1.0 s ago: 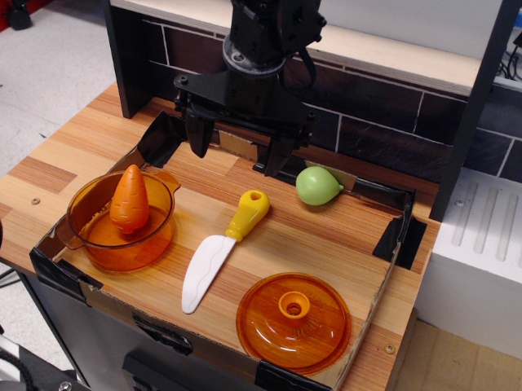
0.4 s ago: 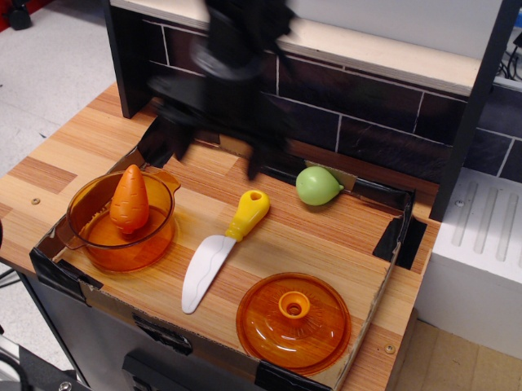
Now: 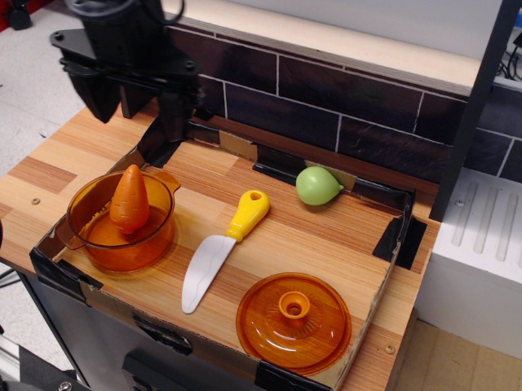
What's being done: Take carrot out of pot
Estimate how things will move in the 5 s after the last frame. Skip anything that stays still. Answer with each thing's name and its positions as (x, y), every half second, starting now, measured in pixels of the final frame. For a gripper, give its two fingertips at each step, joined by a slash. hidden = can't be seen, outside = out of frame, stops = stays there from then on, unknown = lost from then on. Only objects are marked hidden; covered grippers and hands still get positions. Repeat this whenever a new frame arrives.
orange toy carrot: (130, 201) (130, 201) (130, 201) (130, 201) (129, 201) (125, 198) (112, 182) (135, 111) (171, 119) (184, 141) (184, 152)
black robot gripper: (104, 122)/(174, 142) (76, 168)/(139, 191) (80, 196)/(142, 218) (87, 212)/(150, 228) (95, 222)/(153, 234) (99, 221)/(147, 231) (86, 204)/(134, 214) (110, 136)/(159, 141) (146, 143)/(194, 148) (158, 163)/(204, 169) (154, 171)/(205, 181)

